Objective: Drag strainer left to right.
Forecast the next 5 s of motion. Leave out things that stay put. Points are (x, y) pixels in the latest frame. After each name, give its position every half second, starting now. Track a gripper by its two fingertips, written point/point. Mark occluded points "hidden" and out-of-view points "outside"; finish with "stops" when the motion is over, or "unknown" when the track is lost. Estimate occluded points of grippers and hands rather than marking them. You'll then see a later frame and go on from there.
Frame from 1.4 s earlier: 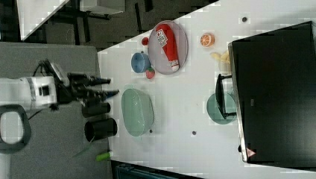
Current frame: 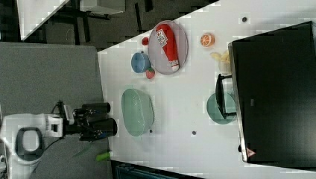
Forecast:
green oval strainer: (137, 112) (137, 112) (137, 112) (138, 112) (139, 111) (140, 110) (150, 109) (162, 107) (174, 106) (184, 104) (186, 105)
black robot gripper: (107, 111)/(113, 133) (117, 112)/(122, 131) (131, 109)/(134, 126) (141, 104)/(144, 121) (143, 101)/(145, 121) (144, 99)/(146, 120) (161, 96)/(162, 116) (176, 93)/(177, 114) (189, 92)/(189, 114) (195, 89)/(196, 113) (192, 96)/(195, 117)

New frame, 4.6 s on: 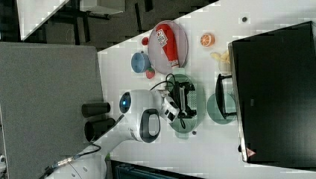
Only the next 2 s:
black robot gripper: (196, 89)/(197, 113) (188, 96)/(192, 118) (156, 102)/(163, 124) (124, 107)/(134, 131) (107, 110)/(119, 135)

